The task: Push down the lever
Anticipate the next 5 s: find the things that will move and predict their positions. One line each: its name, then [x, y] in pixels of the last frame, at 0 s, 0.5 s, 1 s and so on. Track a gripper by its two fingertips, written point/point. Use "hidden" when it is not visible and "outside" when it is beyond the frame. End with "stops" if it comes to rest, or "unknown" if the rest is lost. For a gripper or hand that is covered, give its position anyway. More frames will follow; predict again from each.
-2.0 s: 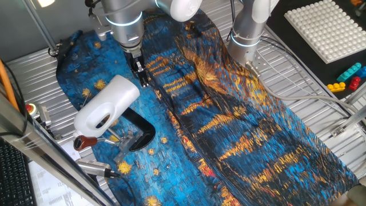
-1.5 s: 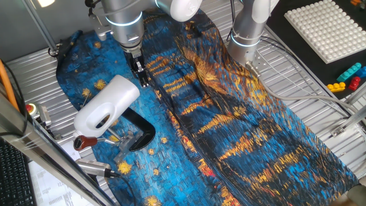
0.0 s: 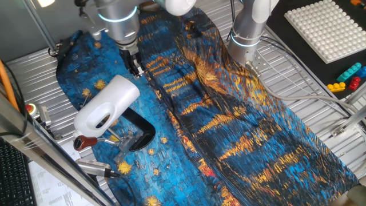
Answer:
gripper: [138, 78]/[137, 78] [134, 79]/[134, 79] [135, 79]/[135, 79] [134, 80]/[134, 80] [133, 82]/[133, 82] [130, 85]/[130, 85] [125, 90]/[125, 90] [117, 98]/[117, 98] [118, 98]/[118, 98] [118, 98]/[118, 98] [117, 102]/[117, 102]

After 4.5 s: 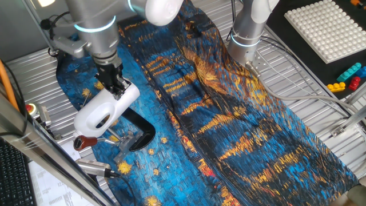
gripper: [118, 98]/[118, 98] [117, 102]/[117, 102] [115, 114]/[111, 112] [117, 123]/[107, 120] [113, 129]/[104, 126] [111, 134]/[103, 131] [109, 137]/[104, 134] [112, 139]/[104, 134] [112, 139]/[104, 134] [110, 143]/[102, 137] [109, 143]/[101, 137]

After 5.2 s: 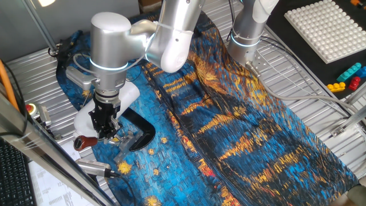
gripper: [109, 143]/[101, 137] [109, 143]/[101, 137] [109, 143]/[101, 137] [107, 141]/[101, 137] [98, 136]/[93, 133] [99, 138]/[96, 137] [101, 134]/[96, 132] [104, 132]/[100, 130] [109, 138]/[100, 133] [106, 141]/[97, 136] [103, 140]/[94, 135]

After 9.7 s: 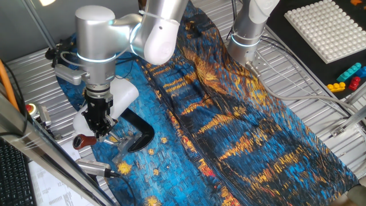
lever with red-brown knob: [92, 141] [92, 141] [93, 139] [94, 138] [95, 137] [96, 135] [99, 132] stops
gripper: [102, 140]/[100, 139] [102, 140]/[100, 139] [102, 139]/[100, 138] [103, 138]/[101, 136] [104, 136]/[102, 135] [105, 135]/[103, 134] [107, 133]/[105, 132] [109, 130]/[107, 129] [109, 128]/[105, 126] [112, 123]/[99, 117] [110, 118]/[93, 110]

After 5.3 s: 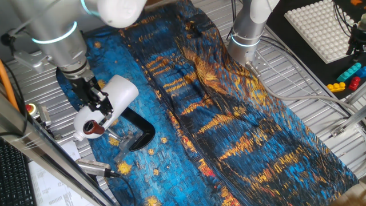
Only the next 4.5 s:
gripper: [110, 116]/[96, 109] [103, 116]/[99, 114] [102, 115]/[102, 115] [103, 114]/[103, 114] [103, 114]/[103, 114] [102, 116]/[102, 116] [99, 120]/[99, 120] [97, 122]/[97, 122] [94, 125]/[94, 125] [93, 124]/[93, 124]

